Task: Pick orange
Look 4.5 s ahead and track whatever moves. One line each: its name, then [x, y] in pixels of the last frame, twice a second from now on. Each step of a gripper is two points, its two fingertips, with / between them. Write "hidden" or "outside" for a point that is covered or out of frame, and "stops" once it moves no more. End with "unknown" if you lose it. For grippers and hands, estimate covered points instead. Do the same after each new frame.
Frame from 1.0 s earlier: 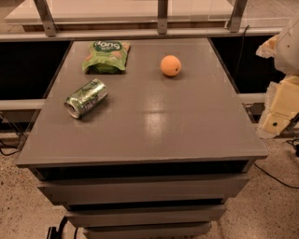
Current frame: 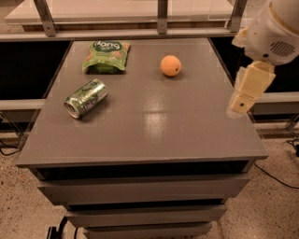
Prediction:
orange: [171, 66] [171, 66] [171, 66] [171, 66] [171, 66] [171, 66] [171, 66] [171, 62] [169, 51] [168, 37]
robot gripper: [234, 114]/[233, 42] [194, 96]/[201, 40] [171, 85]/[183, 44] [165, 82]/[177, 48] [160, 78]/[172, 52] [158, 78]/[169, 56] [159, 76]/[167, 59] [160, 71]/[165, 57] [160, 61]/[163, 47] [160, 48]/[162, 34]

